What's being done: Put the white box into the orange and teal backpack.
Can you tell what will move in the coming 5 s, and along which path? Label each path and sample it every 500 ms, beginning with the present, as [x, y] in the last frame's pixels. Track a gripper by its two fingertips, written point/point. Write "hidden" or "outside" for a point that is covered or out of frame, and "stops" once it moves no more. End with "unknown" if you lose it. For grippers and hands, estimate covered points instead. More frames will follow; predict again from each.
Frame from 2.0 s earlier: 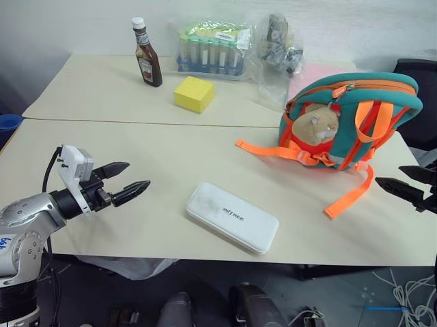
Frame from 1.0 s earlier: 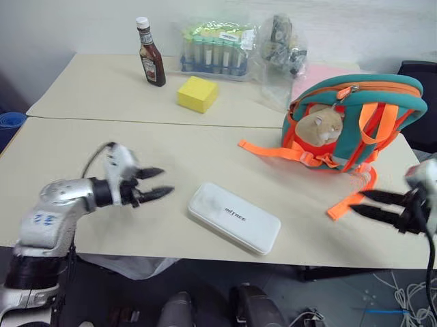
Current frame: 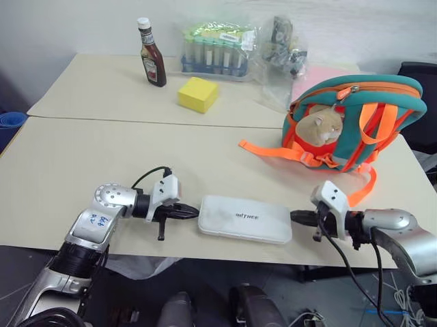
white box: [245, 219] [245, 219] [239, 214] [234, 209] [219, 189] [193, 155] [168, 121] [193, 110] [194, 114] [219, 152] [252, 156]
orange and teal backpack: [349, 122] [349, 122] [349, 122] [349, 122] [347, 123] [343, 126] [338, 129] [312, 168] [309, 179] [316, 177] [327, 175]
tan plush keychain: [318, 127] [318, 127] [318, 127] [318, 127] [312, 127] [297, 129] [282, 131] [269, 173] [278, 198] [277, 189] [271, 167]
left gripper: [199, 213]/[197, 215] [188, 211]/[181, 205] [200, 207]/[192, 206] [213, 203]/[204, 206] [204, 186]/[196, 191] [179, 155]/[173, 161] [155, 124]/[150, 131] [171, 116]/[165, 124] [168, 122]/[163, 128] [198, 159]/[192, 160] [234, 161]/[227, 160]
right gripper: [290, 215]/[291, 217] [290, 219]/[292, 221] [292, 218]/[296, 216] [295, 218]/[300, 212] [311, 198]/[321, 189] [302, 179]/[313, 173] [293, 161]/[304, 158] [304, 202]/[315, 196] [312, 213]/[321, 206] [308, 211]/[319, 205] [304, 208]/[315, 203]

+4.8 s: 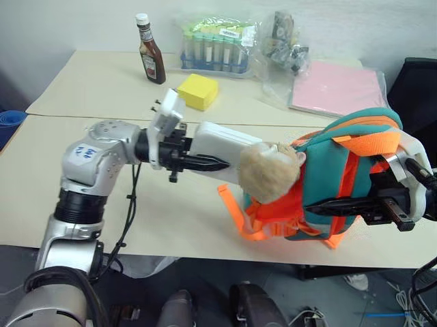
white box: [249, 159] [258, 150] [252, 153] [270, 158] [278, 147] [267, 130] [255, 112] hidden hidden hidden hidden
orange and teal backpack: [324, 176] [332, 175] [333, 174] [339, 176] [345, 176] [347, 173] [348, 170] [346, 170] [343, 169] stops
tan plush keychain: [270, 172] [272, 160] [281, 172] [290, 171] [293, 162] [297, 160] [300, 158] [290, 157] [284, 158] [281, 161] [284, 161]
left gripper: [229, 165]/[223, 164] [240, 154]/[233, 153] [234, 158]/[227, 157] [250, 163]/[244, 162] [258, 153]/[251, 153] [244, 137]/[237, 138] [229, 120]/[223, 124] [254, 141]/[247, 142] [286, 167]/[280, 163] [290, 171]/[284, 163] [284, 169]/[279, 155]
right gripper: [303, 208]/[314, 202] [305, 209]/[316, 203] [307, 207]/[317, 201] [306, 203]/[317, 198] [312, 202]/[322, 197] [322, 204]/[332, 199] [332, 206]/[341, 200] [327, 206]/[336, 201] [315, 204]/[325, 199] [307, 202]/[318, 197] [306, 201]/[316, 196]

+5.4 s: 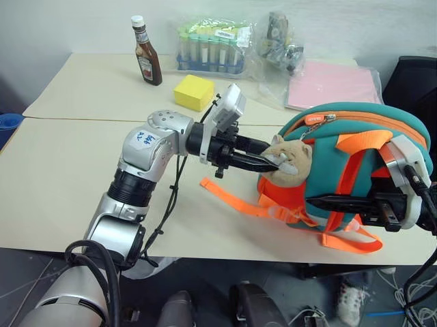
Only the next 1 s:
orange and teal backpack: [341, 167] [335, 164] [333, 159]
tan plush keychain: [286, 162] [243, 135] [235, 177]
left gripper: [279, 168]/[275, 149] [235, 135]/[231, 122] [231, 178]/[228, 167]
right gripper: [305, 200]/[315, 195] [315, 197]/[325, 193] [314, 189]/[324, 185]

